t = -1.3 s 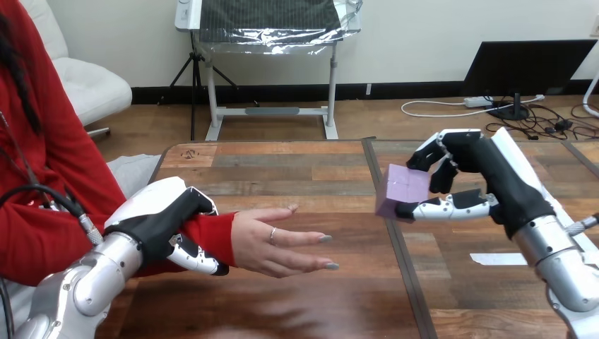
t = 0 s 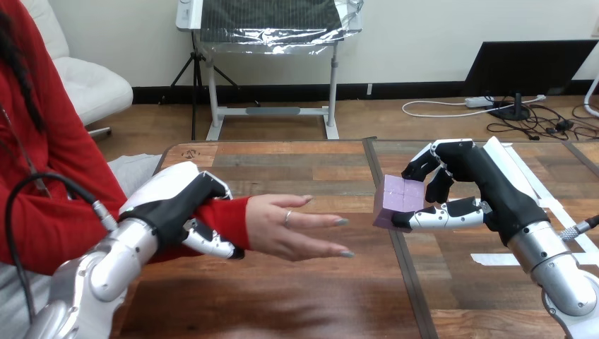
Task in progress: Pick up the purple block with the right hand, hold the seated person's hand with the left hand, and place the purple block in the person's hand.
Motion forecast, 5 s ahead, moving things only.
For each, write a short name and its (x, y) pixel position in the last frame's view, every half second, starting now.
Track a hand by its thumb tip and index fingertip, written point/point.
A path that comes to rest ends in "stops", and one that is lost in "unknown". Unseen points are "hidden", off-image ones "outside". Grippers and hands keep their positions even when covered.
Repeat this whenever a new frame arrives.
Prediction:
purple block: (399, 203) (397, 203) (392, 203) (388, 203) (385, 201) (379, 192) (371, 188) (365, 184) (362, 183) stops
left robot hand: (241, 254)/(229, 200) (254, 247)/(240, 194) (267, 241)/(253, 188) (281, 236)/(267, 183) (295, 232)/(281, 179) (303, 232)/(288, 178) (304, 232)/(289, 177) (305, 232)/(290, 177) (306, 232)/(290, 176) (307, 231)/(290, 176) (308, 230)/(294, 173)
right robot hand: (391, 219)/(403, 176) (390, 219)/(401, 176) (386, 220)/(397, 177) (383, 221)/(394, 177) (379, 220)/(389, 176) (372, 213)/(380, 171) (365, 207)/(372, 163) (359, 201)/(366, 157) (356, 200)/(364, 156) stops
person's hand: (312, 198)/(347, 221) (326, 189)/(361, 216) (340, 181)/(375, 216) (356, 173)/(389, 217) (371, 167)/(402, 220) (380, 168)/(410, 224) (375, 166)/(399, 215) (370, 165)/(391, 208) (368, 164)/(392, 210) (365, 164)/(393, 212) (367, 165)/(387, 218)

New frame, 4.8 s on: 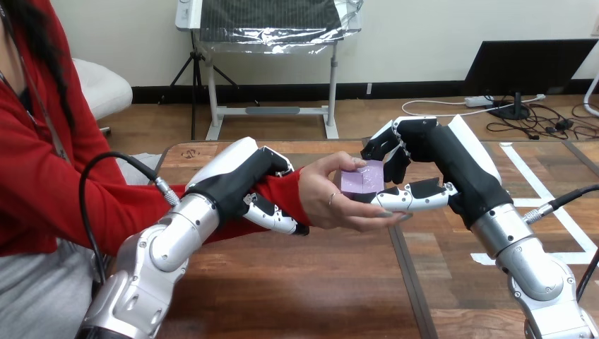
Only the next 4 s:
purple block: (360, 182) (360, 177) (359, 176) (356, 178) (347, 188) (311, 230) (250, 244) (204, 238) (192, 235)
left robot hand: (307, 230)/(291, 175) (317, 228)/(305, 165) (327, 214)/(316, 154) (334, 193)/(324, 143) (336, 181)/(327, 139) (319, 207)/(310, 163) (297, 227)/(298, 176) (265, 252)/(281, 202) (244, 266)/(265, 225)
right robot hand: (353, 199)/(361, 155) (352, 193)/(360, 149) (357, 181)/(358, 148) (365, 166)/(354, 150) (373, 156)/(351, 156) (383, 164)/(352, 172) (394, 173)/(355, 181) (412, 186)/(357, 186) (424, 199)/(357, 187)
person's hand: (366, 164)/(392, 214) (367, 159)/(387, 216) (372, 158)/(391, 211) (378, 162)/(396, 204) (374, 174)/(392, 208) (324, 214)/(347, 249) (260, 230)/(279, 258) (211, 223)/(222, 247) (199, 221)/(203, 247)

